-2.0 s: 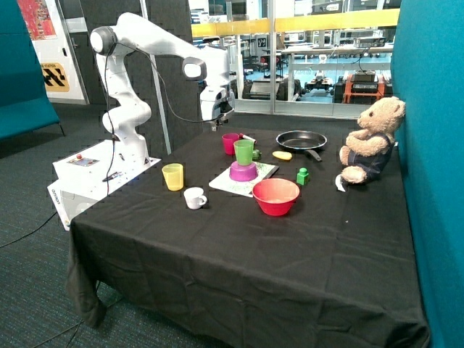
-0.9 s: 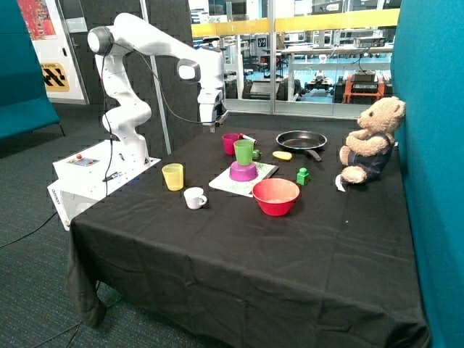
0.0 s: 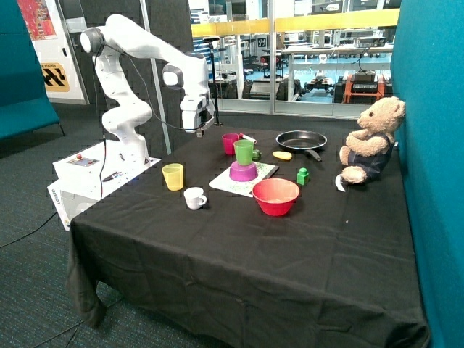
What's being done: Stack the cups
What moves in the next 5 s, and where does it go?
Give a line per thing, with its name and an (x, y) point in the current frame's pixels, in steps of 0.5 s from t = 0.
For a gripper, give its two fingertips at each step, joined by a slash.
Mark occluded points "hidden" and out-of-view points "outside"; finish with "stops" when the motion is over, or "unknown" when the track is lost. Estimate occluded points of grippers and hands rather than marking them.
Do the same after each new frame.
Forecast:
gripper: (201, 137)/(202, 135) (195, 142)/(197, 139) (187, 144)/(191, 141) (176, 147)/(181, 143) (168, 150)/(173, 147) (170, 154)/(175, 151) (171, 160)/(176, 156) (172, 164)/(177, 160) (175, 167)/(179, 163) (177, 169)/(180, 166) (179, 168)/(181, 167)

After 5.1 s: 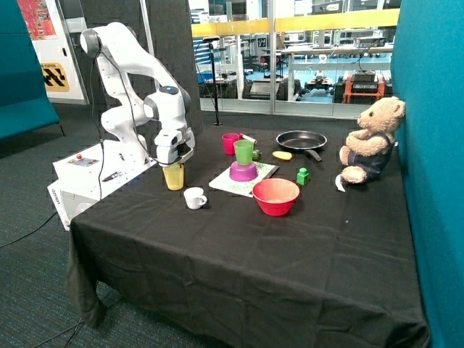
yellow plastic cup: (174, 176) (175, 174) (176, 173) (181, 165) (191, 155) (204, 145) (212, 137) (220, 130) (225, 125) (228, 123) (230, 123)
gripper: (180, 168)/(181, 167) (180, 168)/(181, 167) (180, 165)/(181, 165) (183, 157)/(184, 157) (196, 145)/(196, 145) (206, 136)/(206, 136) (214, 128)/(214, 128) (220, 122)/(220, 122) (225, 117)/(225, 117) (228, 115)/(228, 115) (229, 115)/(229, 115)

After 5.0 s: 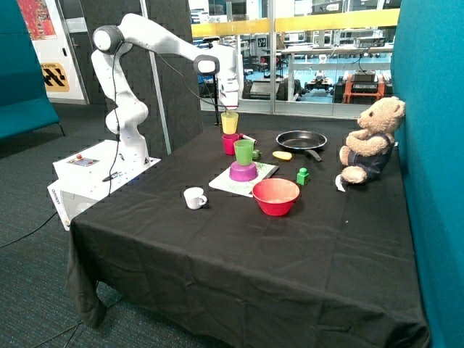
yellow plastic cup: (230, 123) (230, 125) (229, 130) (229, 132) (230, 133) (230, 134) (230, 136) (231, 141) stops
gripper: (229, 115)/(229, 115) (229, 118)/(229, 118) (229, 122)/(228, 122) (229, 124)/(229, 124) (229, 126)/(229, 126) (229, 126)/(229, 126) (227, 127)/(227, 127) (227, 127)/(227, 126) (229, 124)/(228, 123) (232, 121)/(230, 119) (233, 120)/(232, 118)

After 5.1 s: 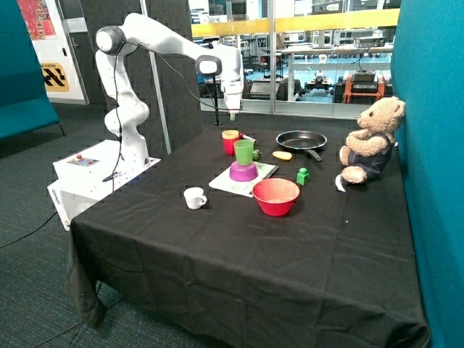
gripper: (233, 120)/(232, 117) (233, 121)/(232, 118) (232, 123)/(232, 119) (232, 128)/(233, 122) (232, 134)/(234, 128) (234, 137)/(236, 132) (240, 139)/(242, 135) (242, 143)/(244, 138) (243, 146)/(244, 142) stops

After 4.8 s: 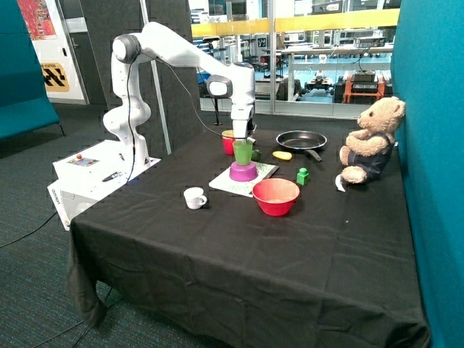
green plastic cup: (243, 152) (243, 152) (243, 148) (241, 140) (239, 132) (236, 125) (233, 122) (230, 120) stops
gripper: (245, 144)/(245, 144) (244, 144)/(244, 144) (244, 139)/(244, 139) (243, 130)/(243, 130) (240, 123)/(240, 123) (236, 118)/(236, 118) (232, 115)/(232, 115) (229, 113)/(229, 113) stops

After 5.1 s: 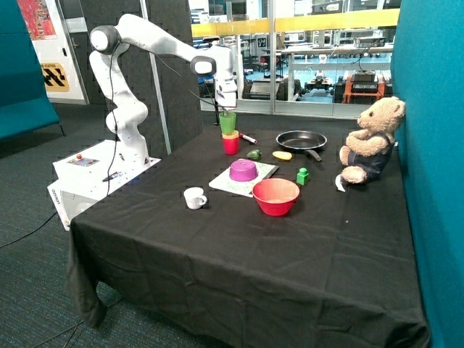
green plastic cup: (228, 123) (228, 125) (229, 127) (229, 129) (230, 130) (229, 132) (229, 133) (229, 134) stops
gripper: (226, 116)/(226, 116) (227, 118)/(227, 118) (227, 120)/(227, 120) (228, 122)/(228, 121) (228, 124)/(228, 124) (228, 125)/(227, 125) (227, 125)/(227, 125) (228, 126)/(226, 124) (230, 125)/(228, 123) (229, 124)/(227, 121) (225, 126)/(223, 123)

